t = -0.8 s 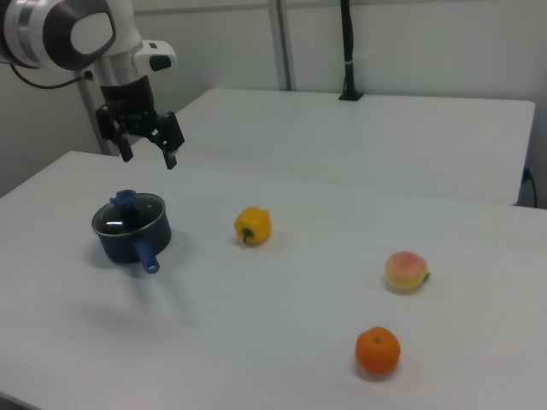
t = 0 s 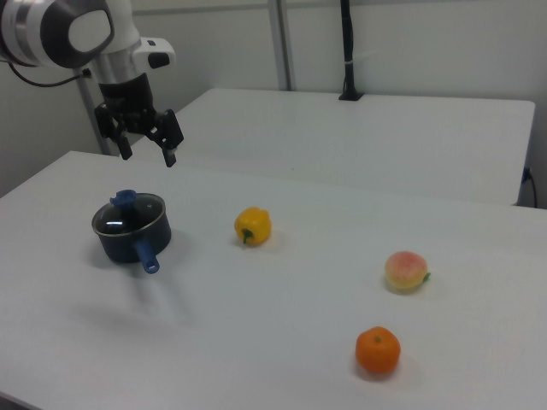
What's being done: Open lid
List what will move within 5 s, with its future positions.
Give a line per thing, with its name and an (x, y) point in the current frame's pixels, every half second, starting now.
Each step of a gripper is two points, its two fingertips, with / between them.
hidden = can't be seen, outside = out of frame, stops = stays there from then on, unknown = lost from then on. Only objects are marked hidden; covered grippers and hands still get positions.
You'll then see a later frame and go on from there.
gripper: (171, 166)/(131, 159) (169, 168)/(129, 162) (161, 177)/(121, 171) (144, 184)/(107, 178) (140, 187)/(107, 178) (143, 198)/(113, 189) (141, 197)/(111, 188) (140, 199)/(110, 193) (139, 201)/(109, 196) (138, 202)/(119, 200) (139, 201)/(120, 199)

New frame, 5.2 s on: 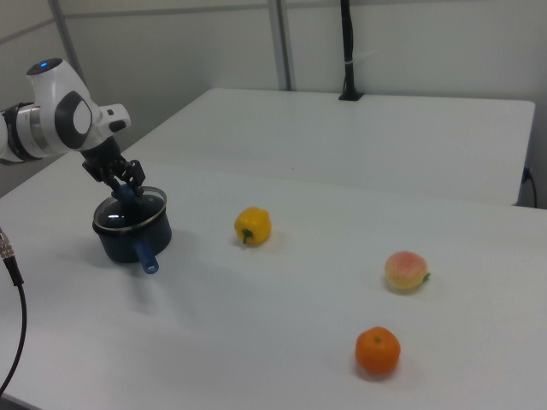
glass lid with blue knob: (130, 207) (148, 206) (166, 208) (185, 251) (205, 294) (215, 313) (221, 319) (224, 323) stops
gripper: (139, 196)/(120, 194) (147, 183)/(128, 181) (179, 192)/(156, 190) (214, 240)/(187, 239) (219, 287)/(191, 286) (234, 301)/(208, 302) (236, 304)/(209, 304) (243, 299)/(203, 299) (236, 228)/(194, 222) (170, 173)/(134, 164) (162, 164)/(124, 155)

